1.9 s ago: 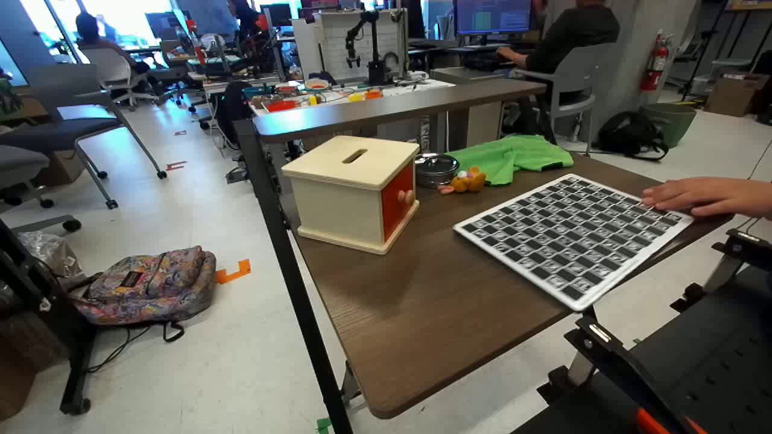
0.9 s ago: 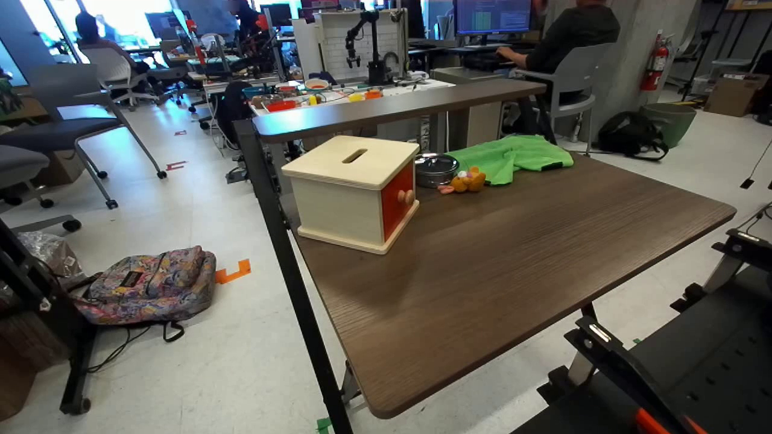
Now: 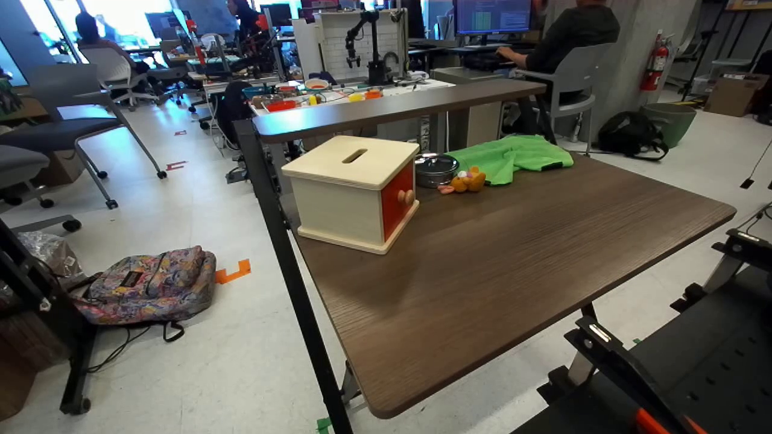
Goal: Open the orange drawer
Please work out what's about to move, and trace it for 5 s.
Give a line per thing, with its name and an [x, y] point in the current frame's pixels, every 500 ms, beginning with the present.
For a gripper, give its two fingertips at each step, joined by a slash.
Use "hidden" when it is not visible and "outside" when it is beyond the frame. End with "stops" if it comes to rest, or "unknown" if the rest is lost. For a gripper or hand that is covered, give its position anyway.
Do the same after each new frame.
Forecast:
black robot gripper: outside outside outside [621, 65]/[612, 57] [621, 64]/[611, 55] [620, 63]/[610, 54] [609, 72]/[601, 62] [563, 122]/[559, 104] [509, 163]/[513, 141] [467, 186]/[476, 164] [439, 197]/[452, 172]

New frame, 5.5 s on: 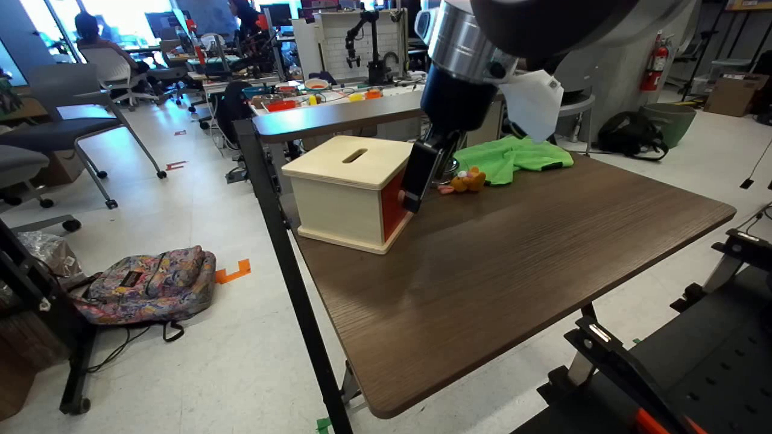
wooden drawer with orange front: [364, 195] [364, 195] [364, 195] [366, 196] [368, 196] [372, 197] [386, 199] [399, 201] [406, 203] stops
black robot gripper: [409, 207]/[426, 181] [398, 216]/[416, 188] [402, 212]/[414, 192] [405, 211]/[414, 194] [408, 210]/[415, 197] [414, 209]/[418, 199] [429, 213]/[433, 202] [442, 216]/[448, 205] [456, 224]/[464, 204] [469, 234]/[480, 203] [482, 216]/[492, 188]

